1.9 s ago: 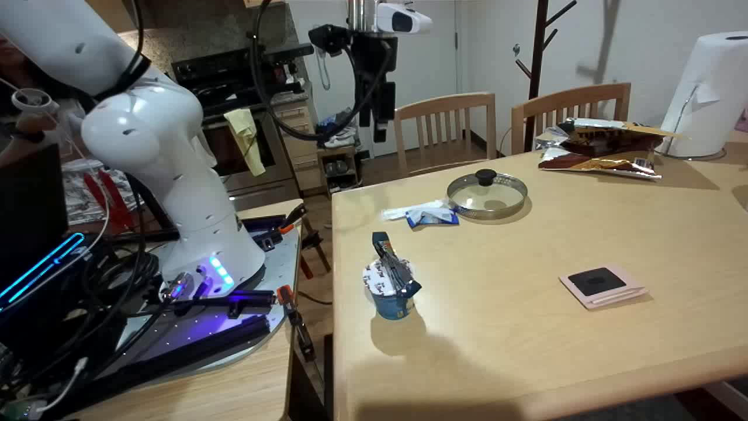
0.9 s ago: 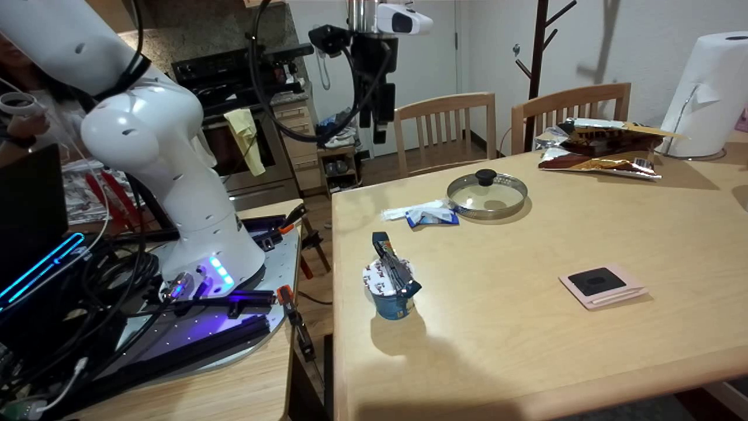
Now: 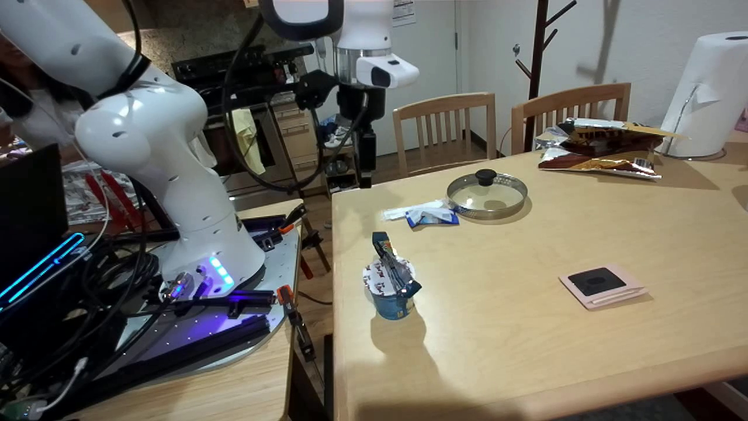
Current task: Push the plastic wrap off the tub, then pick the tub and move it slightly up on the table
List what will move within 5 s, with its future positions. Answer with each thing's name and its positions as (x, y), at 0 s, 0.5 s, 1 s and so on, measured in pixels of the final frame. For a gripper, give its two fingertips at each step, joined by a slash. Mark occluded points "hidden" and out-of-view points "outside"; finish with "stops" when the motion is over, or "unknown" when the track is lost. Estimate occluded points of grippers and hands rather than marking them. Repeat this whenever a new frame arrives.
gripper: (364, 187)/(360, 167) (358, 202)/(359, 181) (373, 213)/(374, 189) (357, 246)/(364, 218) (355, 269)/(365, 238) (367, 281)/(375, 249) (367, 281)/(376, 249) (364, 288)/(376, 255) (351, 298)/(369, 264) stops

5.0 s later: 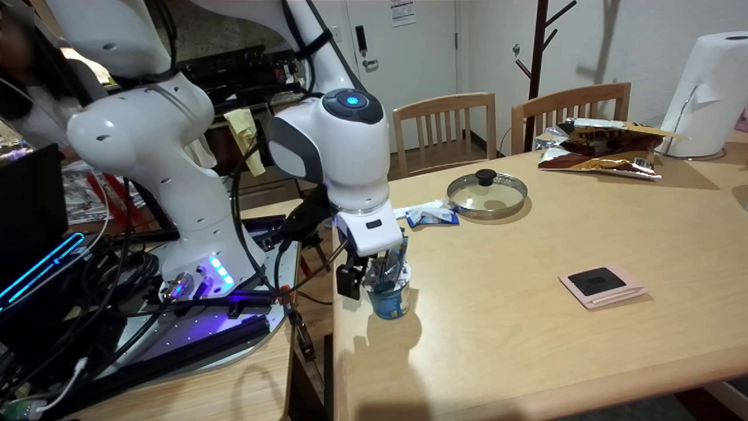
gripper: (354, 296)/(372, 262) (363, 293)/(378, 258) (361, 293)/(377, 257) (362, 295)/(379, 259) (368, 285)/(381, 250) (365, 283)/(380, 250) (359, 286)/(378, 253) (360, 286)/(380, 254) (366, 281)/(387, 249) (367, 265)/(389, 235) (368, 263)/(391, 233)

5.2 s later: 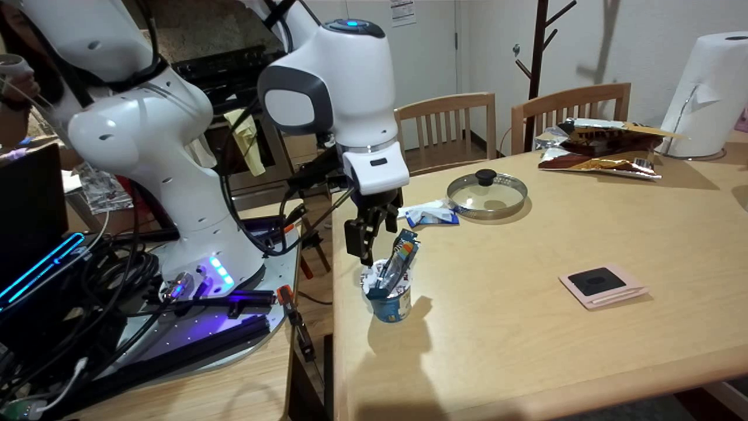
blue and silver plastic wrapper: (394, 264) (394, 264) (394, 264) (394, 264) (394, 264) (394, 265) (396, 266) (402, 269) (417, 270) (436, 268) (463, 257)
gripper: (368, 263)/(391, 233) (371, 261)/(394, 231) (371, 265)/(396, 234) (360, 274)/(391, 243) (359, 274)/(393, 243) (364, 285)/(399, 258) (377, 293)/(410, 267) (386, 290)/(415, 267) (412, 282)/(424, 270) (441, 264)/(441, 264) (464, 252)/(464, 252)

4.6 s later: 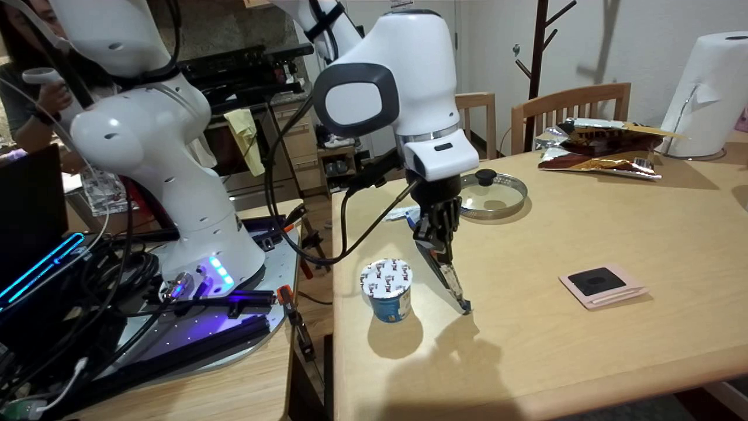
blue and silver plastic wrapper: (439, 264) (469, 256) (501, 225) (503, 220) (497, 235) (496, 265) (501, 277) stops
gripper: (445, 261)/(445, 261) (471, 248)/(471, 248) (503, 214)/(503, 214) (508, 193)/(507, 193) (498, 229)/(498, 228) (492, 258)/(489, 256) (500, 269)/(487, 253) (489, 285)/(476, 255) (451, 293)/(450, 262) (429, 295)/(439, 267) (402, 302)/(425, 277)

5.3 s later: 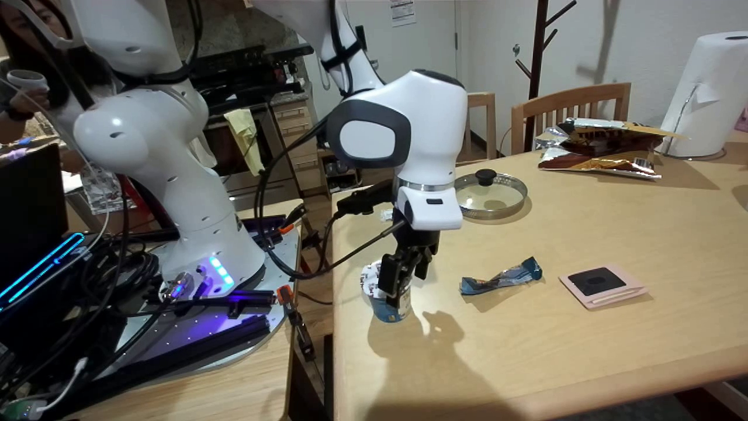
blue tub with white foil lid: (388, 291) (388, 291) (385, 287) (384, 282) (383, 278) (385, 271) (402, 262) (440, 257) (465, 260) (488, 271) (517, 272)
gripper: (393, 304)/(419, 279) (388, 302)/(414, 278) (381, 298)/(407, 275) (378, 294)/(405, 271) (385, 289)/(405, 272) (390, 286)/(403, 275) (417, 279)/(423, 271) (469, 258)/(470, 255) (495, 250)/(495, 247) (513, 259)/(512, 257) (538, 263)/(536, 261)

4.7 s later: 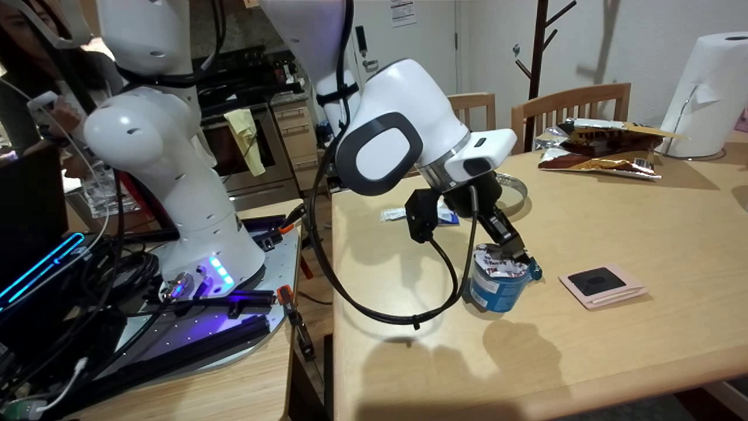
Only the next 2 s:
blue tub with white foil lid: (498, 278) (533, 266) (541, 264) stops
gripper: (523, 264)/(521, 262) (555, 248)/(552, 246) (560, 247)/(545, 239) (541, 277)/(516, 254) (476, 320)/(463, 285)

